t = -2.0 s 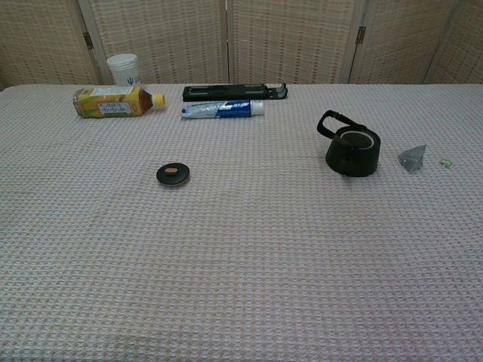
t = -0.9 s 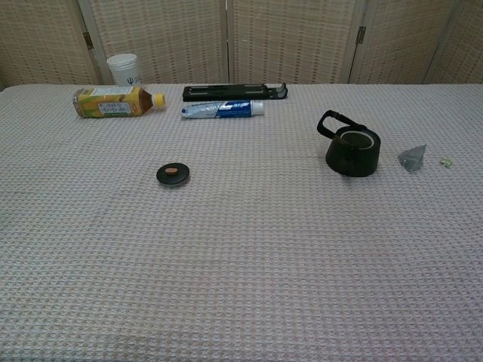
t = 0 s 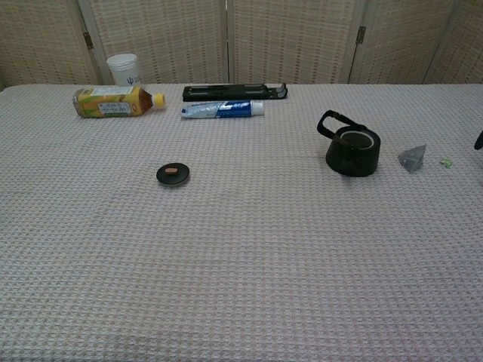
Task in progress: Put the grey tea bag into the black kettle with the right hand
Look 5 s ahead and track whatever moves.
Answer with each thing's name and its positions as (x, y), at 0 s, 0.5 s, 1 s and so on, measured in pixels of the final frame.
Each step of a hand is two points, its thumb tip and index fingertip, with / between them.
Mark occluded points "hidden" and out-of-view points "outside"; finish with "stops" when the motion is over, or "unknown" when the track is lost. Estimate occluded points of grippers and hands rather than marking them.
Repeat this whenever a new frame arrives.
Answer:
grey pyramid tea bag: (412, 158) (412, 158) (412, 158) (412, 158) (412, 158) (412, 158) (412, 158) (412, 158) (412, 156) (413, 151) (398, 146)
right robot hand: (481, 164)/(476, 148) (454, 165)/(447, 150) (447, 168)/(441, 156) (445, 170)/(441, 159) (443, 168)/(441, 161) (444, 167)/(444, 163) (444, 164)/(446, 160) (441, 159)/(444, 156) (435, 138)/(437, 134) (427, 101)/(430, 97) (421, 58)/(423, 54)

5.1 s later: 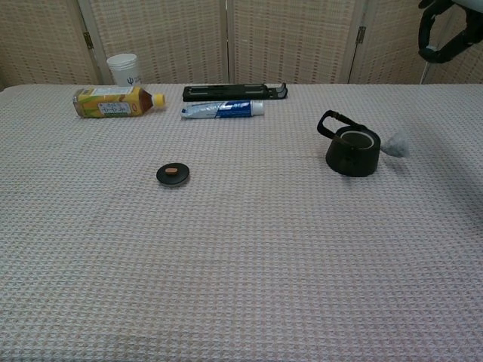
grey pyramid tea bag: (395, 146) (378, 117) (361, 122) (358, 132) (358, 135) stops
right robot hand: (420, 52)/(423, 48) (399, 20)/(402, 15) (384, 23)/(387, 19) (371, 42)/(374, 38) (366, 73)/(368, 69) (374, 111)/(375, 107) (391, 148)/(380, 127) (414, 162)/(374, 98) (453, 140)/(389, 116) (477, 121)/(375, 122) (455, 134)/(363, 135)

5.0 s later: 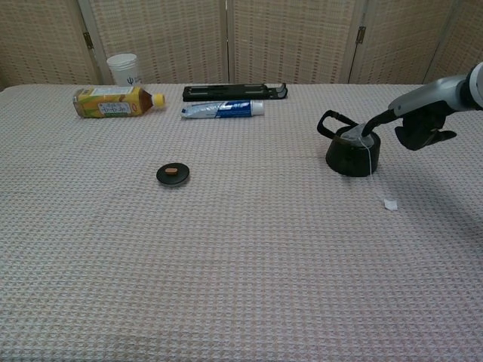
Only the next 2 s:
grey pyramid tea bag: (358, 137) (356, 145) stops
right robot hand: (455, 134)/(363, 135) (441, 143)/(355, 141) (448, 131)/(356, 129) (481, 98)/(407, 84) outside

